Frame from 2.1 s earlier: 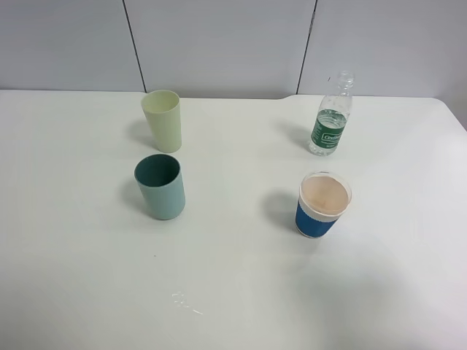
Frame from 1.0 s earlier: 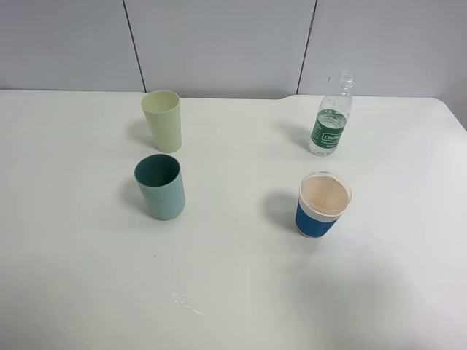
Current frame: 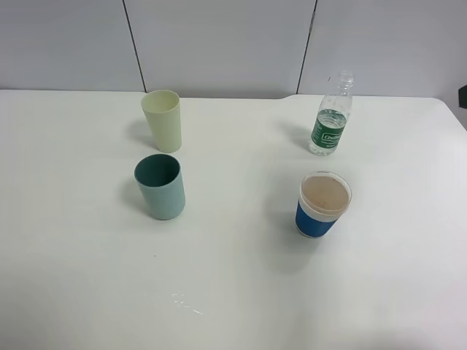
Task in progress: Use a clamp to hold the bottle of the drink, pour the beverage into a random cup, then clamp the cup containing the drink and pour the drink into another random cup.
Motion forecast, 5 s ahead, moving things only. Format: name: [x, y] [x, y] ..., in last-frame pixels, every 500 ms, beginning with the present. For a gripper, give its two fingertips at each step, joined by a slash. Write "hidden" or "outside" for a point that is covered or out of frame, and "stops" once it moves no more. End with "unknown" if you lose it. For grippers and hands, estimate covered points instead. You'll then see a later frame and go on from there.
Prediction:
black robot gripper: [459, 91]/[466, 62] [418, 127]/[466, 93] [391, 142]/[460, 108] [377, 137]/[438, 109] [354, 136]/[409, 116] [341, 134]/[389, 117] [335, 140]/[381, 123] [329, 149]/[374, 134] [326, 151]/[372, 132] [324, 144]/[369, 124] [316, 143]/[359, 122]

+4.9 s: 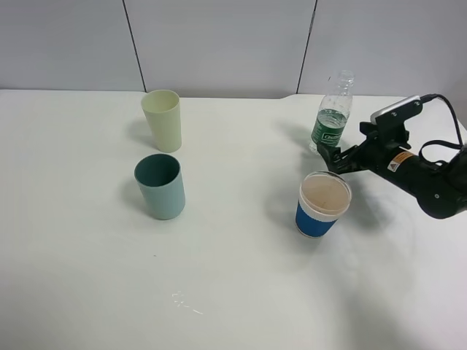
clear plastic bottle with green label: [332, 119] [332, 119] [332, 119] [332, 119] [332, 119] [332, 118] [330, 117] [331, 117] [331, 116] [330, 101] [311, 81]
black robot gripper: [317, 144]/[360, 124] [307, 133]/[350, 112] [301, 141]/[344, 122] [300, 133]/[344, 116] [296, 134]/[340, 114] [300, 132]/[338, 118] [306, 130]/[334, 121] [306, 129]/[335, 121] [306, 128]/[335, 120] [305, 115]/[335, 107] [288, 99]/[318, 90]

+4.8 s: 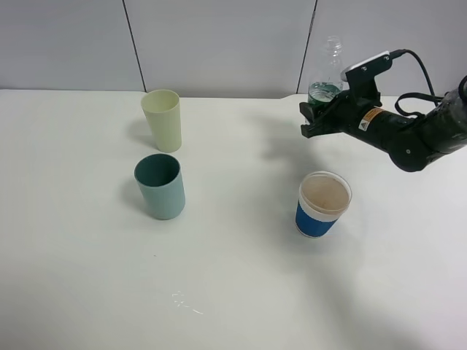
clear plastic bottle with green label: [324, 87] [283, 68] [249, 68] [222, 73] [208, 84] [199, 94] [193, 106] [188, 113] [187, 115] [186, 117] [186, 120]
black robot gripper: [301, 104]/[331, 96] [262, 89]/[293, 77] [233, 91]/[262, 75] [211, 97]/[238, 77] [200, 108]/[224, 85] [194, 117]/[215, 92] [193, 127]/[210, 100] [193, 133]/[206, 104] [194, 134]/[204, 105] [195, 135]/[203, 106] [198, 137]/[202, 107]

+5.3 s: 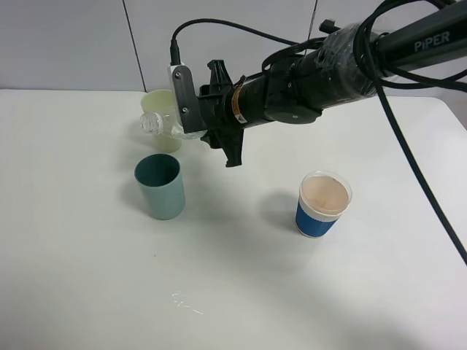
clear plastic bottle with green label: [188, 122] [189, 126] [191, 127] [191, 129] [191, 130] [193, 131] [193, 132] [191, 130] [189, 127] [187, 124] [187, 123]
black robot gripper: [201, 139]/[201, 108] [203, 140]/[201, 109] [206, 139]/[201, 109] [207, 138]/[200, 109] [208, 138]/[199, 109] [209, 137]/[198, 109] [210, 136]/[197, 108] [209, 132]/[194, 106] [208, 128]/[191, 103] [207, 125]/[188, 101] [206, 124]/[187, 100]

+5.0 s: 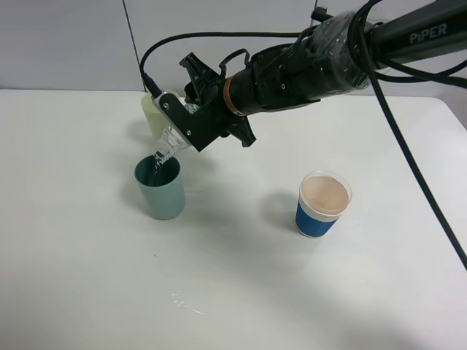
clear plastic bottle with green label: [187, 123] [186, 122] [186, 121] [186, 121] [186, 121] [185, 119] [182, 112] [183, 114] [182, 112] [181, 111] [178, 110]
black robot gripper: [207, 124]/[188, 100] [206, 122]/[186, 99] [205, 120]/[184, 97] [204, 120]/[184, 97] [204, 120]/[184, 97] [204, 116]/[182, 95] [201, 107]/[178, 88] [202, 107]/[177, 89] [201, 105]/[176, 87] [199, 103]/[174, 86] [196, 101]/[170, 85]

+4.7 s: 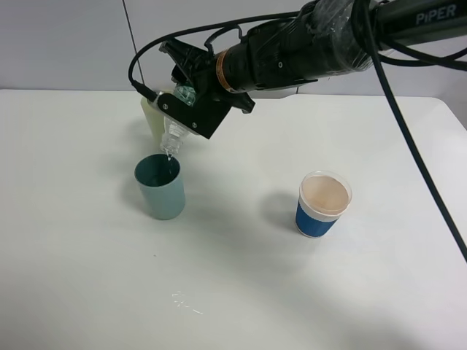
clear plastic bottle with green label: [180, 110] [176, 110] [175, 112] [174, 110] [168, 100] [167, 101] [166, 102] [166, 102] [163, 101] [156, 80] [154, 34]
black robot gripper: [198, 101]/[173, 85] [195, 100]/[168, 85] [193, 101]/[166, 87] [192, 99]/[163, 87] [187, 87]/[158, 75] [186, 88]/[155, 77] [185, 88]/[154, 78] [185, 89]/[153, 77] [182, 90]/[152, 74] [180, 80]/[159, 54] [165, 61]/[171, 28]

